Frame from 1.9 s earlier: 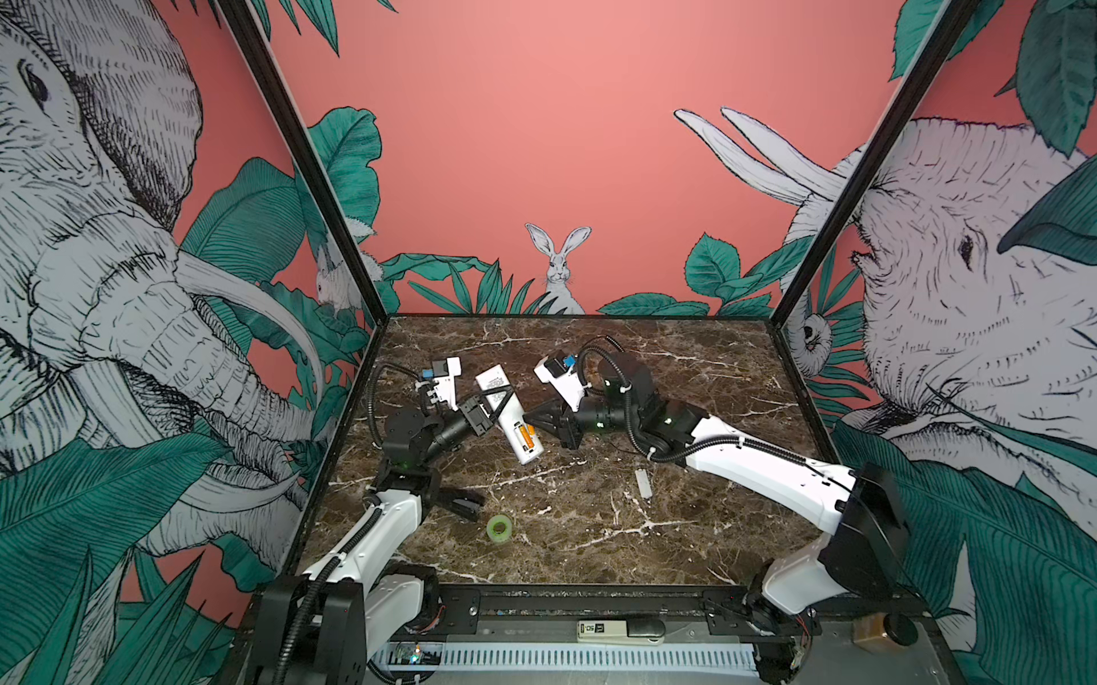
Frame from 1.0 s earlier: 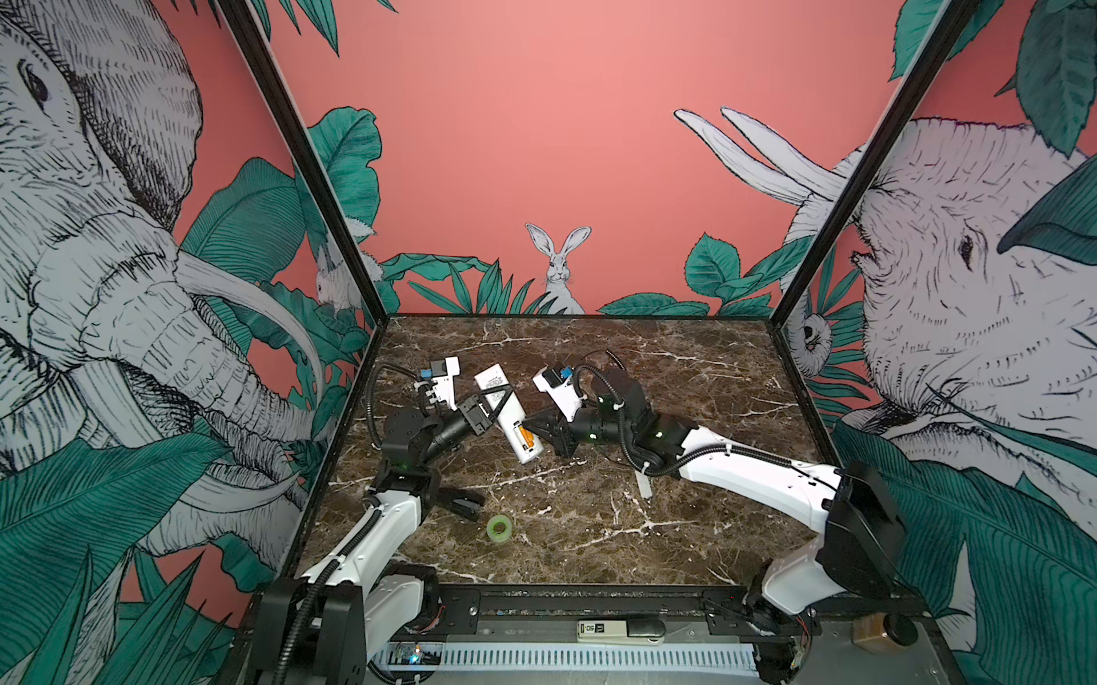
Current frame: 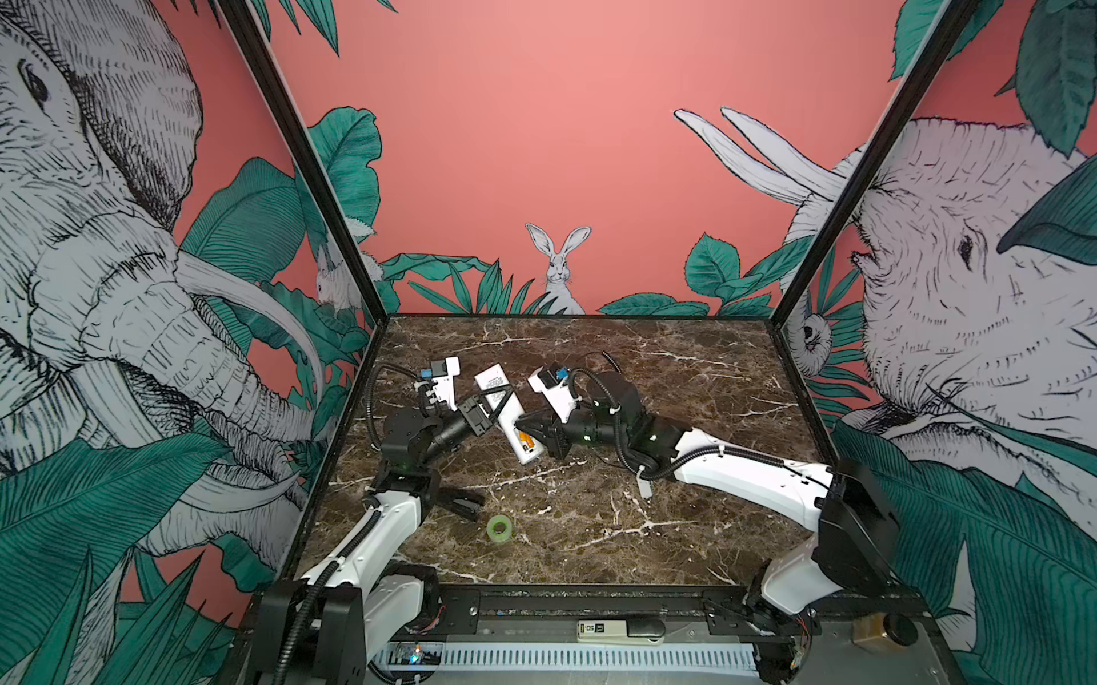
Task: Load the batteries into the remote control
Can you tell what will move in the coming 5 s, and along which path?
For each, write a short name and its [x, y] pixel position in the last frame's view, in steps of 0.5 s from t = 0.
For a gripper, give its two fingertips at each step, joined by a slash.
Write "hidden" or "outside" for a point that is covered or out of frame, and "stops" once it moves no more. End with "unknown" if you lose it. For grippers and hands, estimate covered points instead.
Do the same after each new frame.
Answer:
right gripper: [514, 421]/[516, 426] [512, 425]/[514, 431] [510, 431]/[512, 436] [510, 436]/[512, 441] [512, 429]/[513, 434] [513, 426]/[514, 432] [523, 431]/[525, 436] [529, 441]/[530, 446] [529, 452]/[531, 457] stops

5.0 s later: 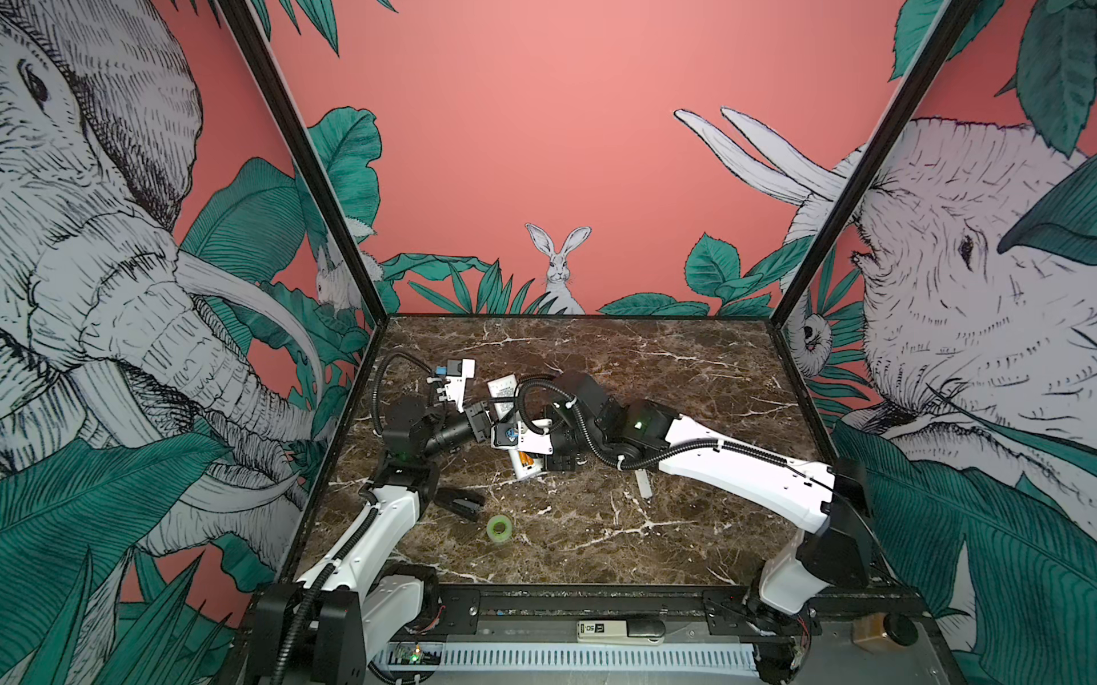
white remote control: [514, 426] [514, 426] [513, 426] [513, 425] [511, 425] [517, 430] [536, 440] [548, 447] [556, 447] stops
orange battery: [523, 454] [523, 454] hidden hidden [522, 450] [527, 454] [544, 464] [555, 471] [563, 471] [569, 467] [571, 465]
left gripper: [519, 399]/[514, 411] [519, 399]/[514, 411] [518, 399]/[513, 411] [518, 399]/[513, 411] [516, 400]/[511, 412] [523, 405]/[517, 417] [544, 414]/[538, 426] [558, 422]/[551, 432] [566, 422]/[559, 432] stops
right gripper: [528, 454]/[530, 459] [525, 455]/[527, 460] [523, 454]/[525, 459] [539, 452]/[540, 457] [571, 443]/[576, 451] [601, 443]/[614, 452] [622, 471]/[639, 469] [630, 480]/[649, 477] stops

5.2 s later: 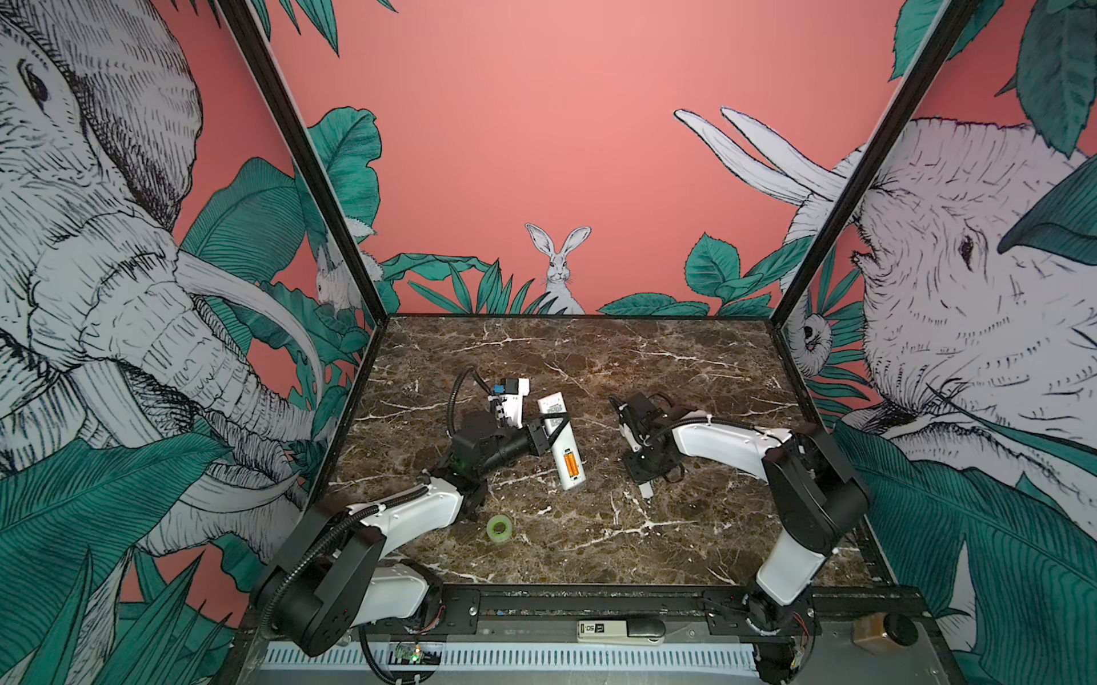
white battery cover: [644, 483] [644, 483] [643, 466] [622, 461] [601, 456] [583, 455] [576, 456] stops
right gripper: [636, 481]/[650, 478] [638, 481]/[651, 478] [634, 462]/[648, 462] [615, 455]/[627, 459] [595, 447]/[606, 455] [577, 442]/[587, 452] [570, 443]/[580, 451] stops

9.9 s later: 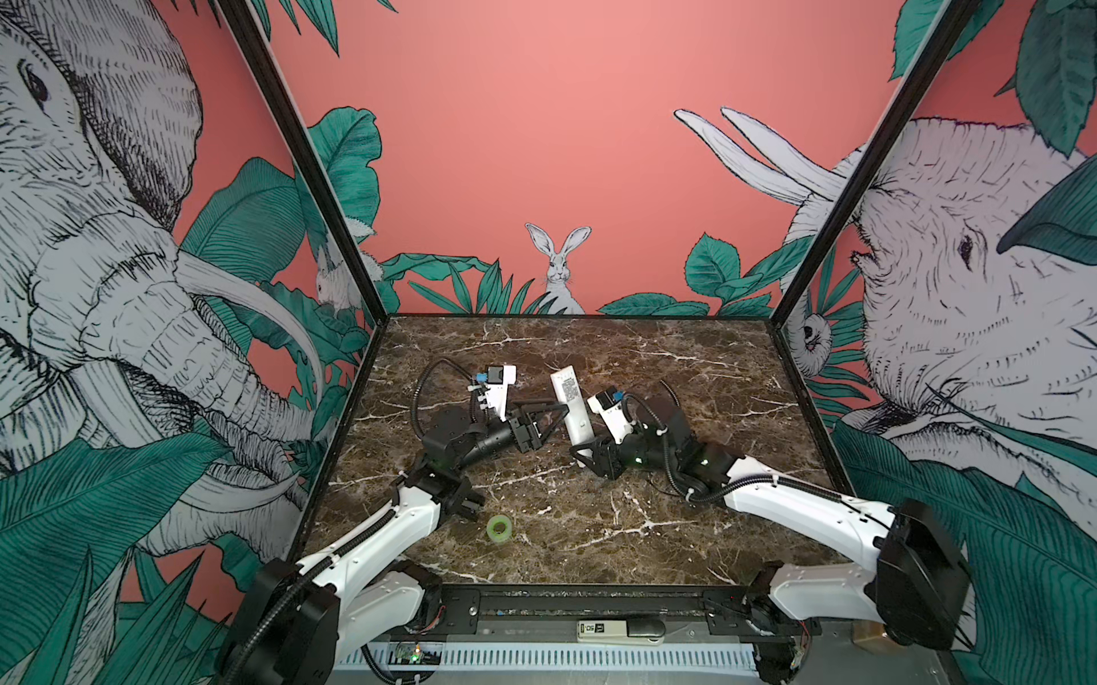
white remote control: [574, 414] [567, 417] [564, 422] [560, 423] [559, 423] [557, 419] [545, 407] [529, 428] [524, 444] [524, 451] [523, 456]
left gripper: [567, 408]/[564, 404] [571, 413]/[559, 408] [571, 414]/[556, 409] [571, 415]/[555, 411] [571, 414]/[556, 411] [570, 409]/[554, 406] [562, 393]/[543, 392] [546, 412]/[522, 409] [538, 430]/[516, 429] [536, 439]/[514, 437] [535, 446]/[513, 444]

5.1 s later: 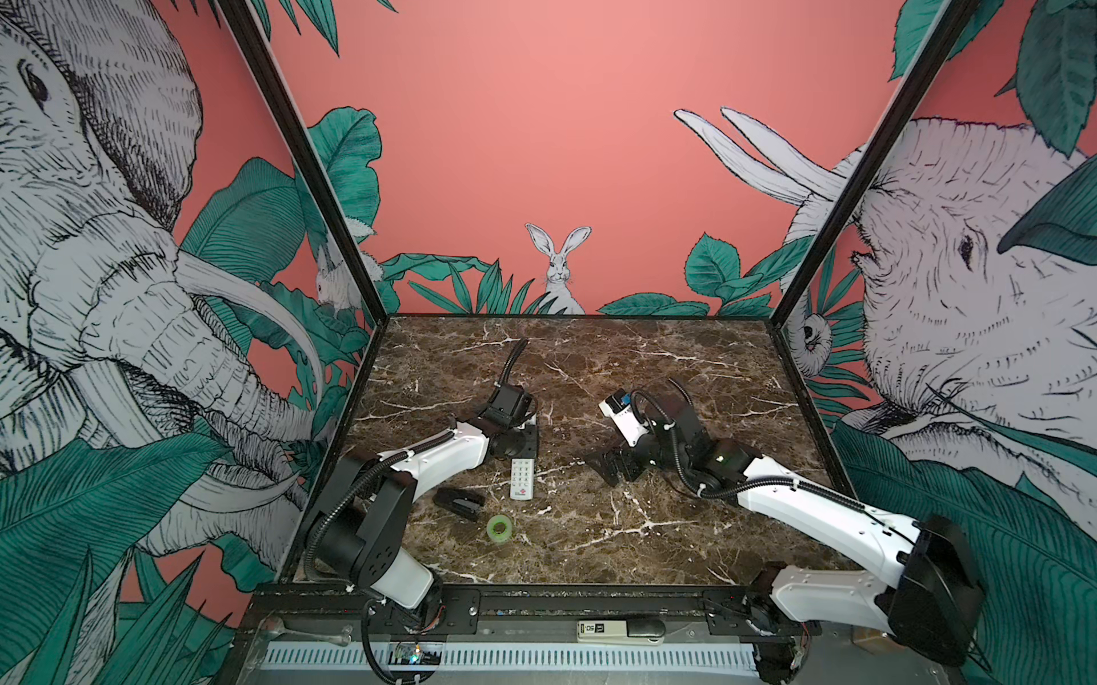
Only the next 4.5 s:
left gripper: [535, 447]/[513, 445] [535, 449]/[513, 447] [535, 451]/[512, 450] [535, 454]/[511, 453] [536, 456]/[511, 454] [537, 456]/[510, 454] [538, 456]/[507, 454] [524, 444]/[497, 443] [510, 433]/[487, 433] [493, 435]/[470, 435]
right gripper: [584, 459]/[602, 454] [584, 459]/[602, 454] [584, 459]/[602, 454] [584, 459]/[602, 454] [584, 459]/[602, 454] [584, 459]/[602, 454] [584, 459]/[602, 454] [615, 451]/[632, 445] [646, 444]/[663, 437] [676, 446]/[695, 440]

